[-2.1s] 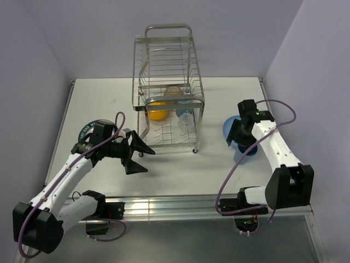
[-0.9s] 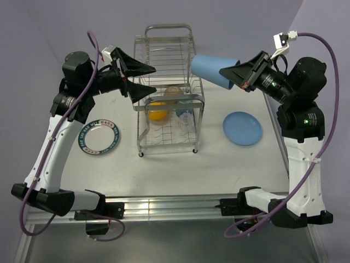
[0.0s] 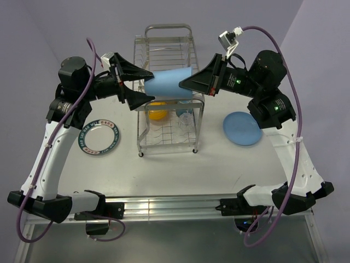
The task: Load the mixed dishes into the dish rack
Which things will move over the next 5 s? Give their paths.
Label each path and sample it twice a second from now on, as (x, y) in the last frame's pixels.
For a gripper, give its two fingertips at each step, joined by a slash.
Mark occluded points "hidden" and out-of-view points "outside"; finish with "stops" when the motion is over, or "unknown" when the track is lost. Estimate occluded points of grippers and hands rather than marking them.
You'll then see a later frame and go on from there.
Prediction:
blue plastic cup: (169, 84) (164, 85) (127, 63) (99, 84) (113, 117) (130, 124) (142, 124) (145, 125) stops
robot's left gripper: (154, 96)/(153, 74) (155, 94)/(153, 78) (120, 76)/(115, 64) (75, 85)/(80, 71) (107, 124)/(115, 113) (121, 125)/(131, 115) (132, 126)/(143, 118) (135, 124)/(146, 117) (133, 127)/(149, 119) (135, 125)/(151, 117) (138, 120)/(154, 112)
robot's right gripper: (179, 83)/(179, 83) (174, 84)/(174, 84) (191, 73)/(199, 76) (207, 87)/(215, 89) (203, 105)/(213, 108) (206, 109)/(216, 111) (206, 110)/(218, 113) (218, 116)/(234, 127) (224, 129)/(238, 141) (226, 131)/(239, 146) (234, 134)/(243, 151)

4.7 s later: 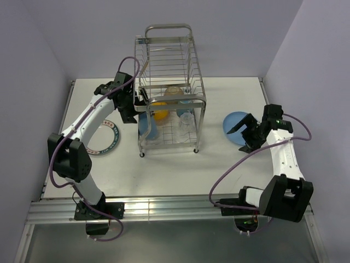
blue plate: (242, 128) (242, 128) (240, 124) (239, 121) (236, 113) (213, 78) (190, 43) (171, 33) (165, 46) (166, 53) (165, 56)
robot's left gripper: (138, 122)/(154, 114) (133, 121)/(147, 112) (124, 119)/(138, 108) (113, 113)/(124, 98) (106, 113)/(118, 96) (110, 126)/(122, 110) (114, 135)/(125, 118) (116, 139)/(127, 123) (117, 142)/(127, 125) stops
robot's right gripper: (229, 133)/(239, 149) (236, 137)/(244, 153) (239, 139)/(246, 155) (247, 142)/(248, 144) (243, 130)/(243, 130) (251, 64)/(251, 64) (236, 12)/(236, 12) (188, 31)/(188, 31) (188, 45)/(188, 45) (190, 51)/(190, 51) (190, 55)/(192, 53)

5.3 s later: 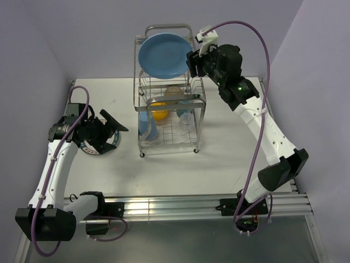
white plate with green rim: (99, 137) (99, 137) (99, 137) (99, 137) (98, 136) (98, 135) (96, 133) (89, 128) (66, 79) (70, 30) (112, 49)
robot's left gripper: (116, 146)/(127, 130) (107, 151)/(119, 134) (97, 154)/(111, 139) (113, 166)/(117, 148) (115, 158)/(112, 141) (107, 156)/(100, 143) (99, 147)/(96, 140) (93, 142)/(93, 142) (62, 89)/(62, 89) (78, 49)/(78, 49) (99, 72)/(99, 72)
robot's right gripper: (187, 61)/(200, 54) (192, 57)/(210, 50) (216, 93)/(233, 95) (223, 118)/(240, 119) (224, 123)/(242, 122) (222, 125)/(240, 122) (220, 124)/(239, 121) (218, 124)/(237, 120) (212, 115)/(231, 112) (198, 93)/(214, 89) (174, 72)/(187, 66)

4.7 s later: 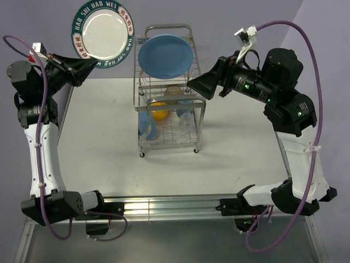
white plate with green rim: (103, 33) (120, 63) (128, 76) (140, 71) (152, 61) (164, 52) (170, 58) (170, 68) (170, 73) stops
robot's left gripper: (95, 60)/(95, 60) (105, 87)/(105, 87) (113, 98)/(113, 98) (115, 104)/(115, 102) (117, 108)/(115, 96) (118, 112)/(117, 98) (119, 118)/(119, 103) (119, 119)/(120, 104) (119, 120)/(120, 105) (119, 123)/(120, 107) (120, 125)/(121, 110)
robot's right gripper: (188, 82)/(201, 75) (162, 71)/(173, 65) (142, 76)/(150, 70) (142, 71)/(142, 70) (163, 44)/(164, 44) (183, 39)/(183, 39) (185, 47)/(186, 46) (177, 63)/(177, 62) (179, 66)/(179, 66) (179, 77)/(181, 71) (176, 85)/(183, 68)

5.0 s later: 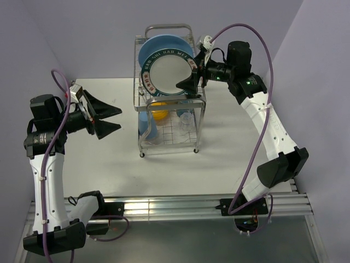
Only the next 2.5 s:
robot's right gripper: (176, 85)/(183, 68) (176, 81)/(185, 64) (181, 76)/(191, 59) (192, 78)/(205, 60) (214, 97)/(232, 89) unknown

